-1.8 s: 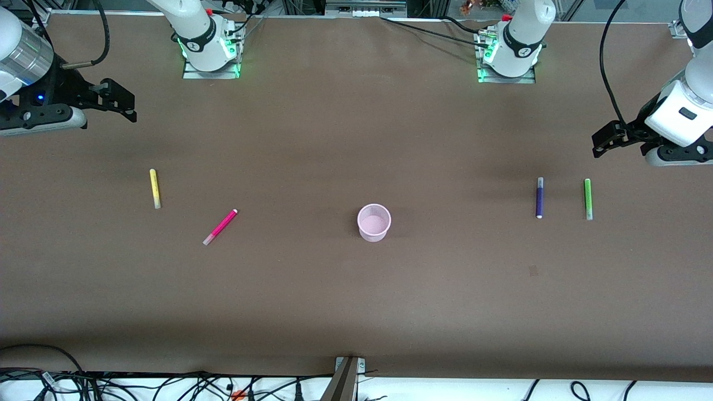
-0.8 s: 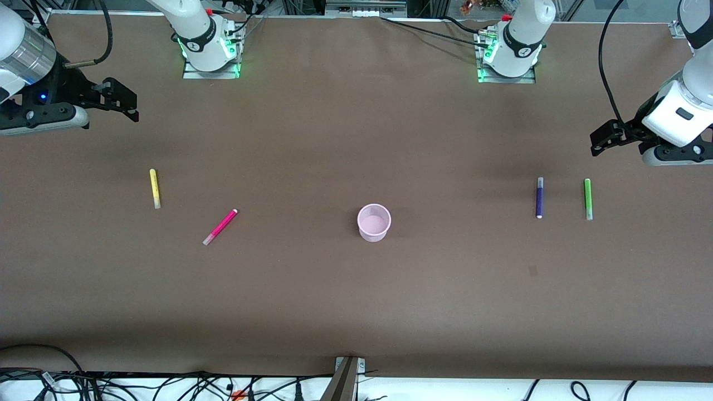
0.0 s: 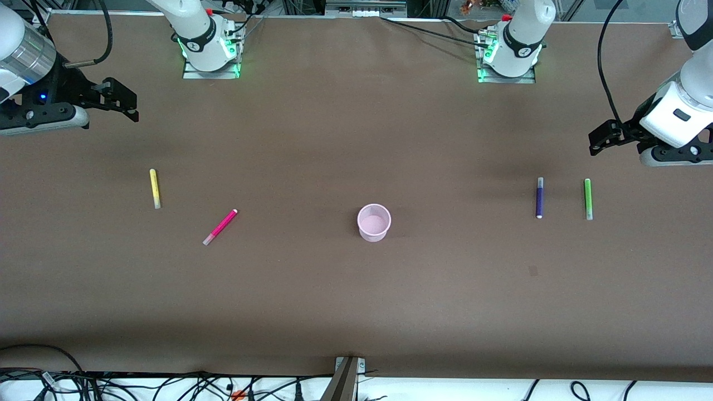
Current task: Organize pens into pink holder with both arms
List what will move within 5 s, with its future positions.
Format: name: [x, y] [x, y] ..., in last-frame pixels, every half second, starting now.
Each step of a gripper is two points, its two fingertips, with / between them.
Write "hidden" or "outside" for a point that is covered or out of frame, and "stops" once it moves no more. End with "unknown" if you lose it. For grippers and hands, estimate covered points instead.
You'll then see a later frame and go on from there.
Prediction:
purple pen: [539, 197] [539, 197] [539, 197] [539, 197] [539, 197] [539, 197] [539, 197] [541, 197] [549, 195] [536, 196] [484, 206]
robot's left gripper: [592, 151]/[635, 150] [591, 149]/[634, 148] [565, 157]/[603, 156] [547, 191]/[582, 192] [542, 203]/[572, 206] [530, 206]/[559, 211] [527, 208]/[549, 213] [534, 211]/[540, 213] [540, 210]/[545, 212] [532, 211]/[538, 213] [475, 220]/[478, 224]
robot's right gripper: [89, 125]/[134, 118] [89, 125]/[135, 119] [89, 124]/[133, 119] [91, 122]/[135, 116] [91, 122]/[135, 116] [91, 123]/[135, 117] [87, 129]/[132, 124] [79, 144]/[124, 139] [91, 161]/[134, 157] [139, 188]/[175, 190] [196, 211]/[221, 220]

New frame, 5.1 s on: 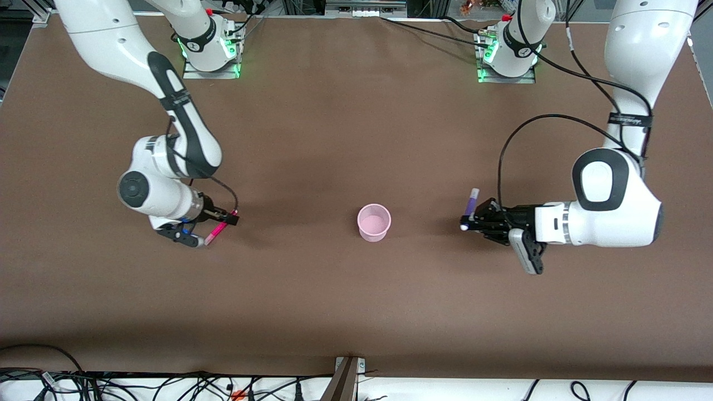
purple pen: [469, 209] [412, 225] [374, 223] [367, 218] stops
pink pen: [221, 227] [221, 227] [220, 227] [219, 217] [226, 199] [280, 202] [334, 204] [386, 206] [389, 212] [387, 214] [382, 217]
robot's left gripper: [462, 220]/[465, 225] [402, 229]/[404, 236] [364, 222]/[366, 230] [355, 216]/[356, 223] [357, 194]/[366, 222] [386, 172]/[397, 205] [450, 154]/[469, 182] [510, 178]/[544, 193] [577, 190]/[622, 199] [605, 182]/[653, 187] [600, 158]/[645, 162]
robot's right gripper: [209, 211]/[233, 220] [218, 211]/[235, 218] [223, 214]/[229, 216] [224, 203]/[229, 205] [228, 183]/[232, 186] [268, 173]/[271, 178] [332, 178]/[335, 183] [397, 196]/[398, 202] [401, 204]/[402, 210] [398, 205]/[399, 211] [392, 201]/[396, 225]

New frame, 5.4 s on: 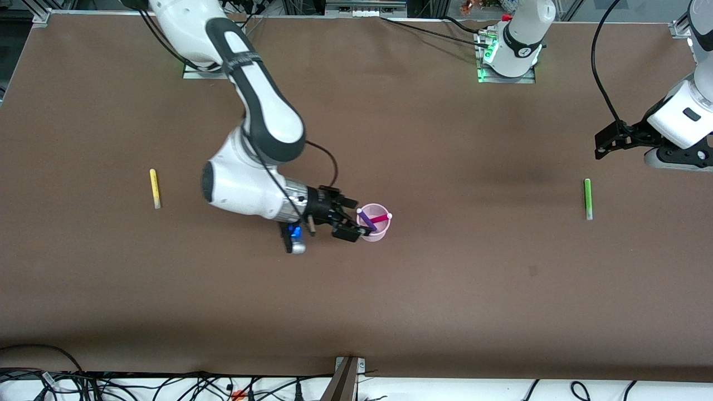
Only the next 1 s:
robot's right gripper: [356, 206]/[369, 231] [241, 181]/[269, 196] [115, 145]/[156, 145]

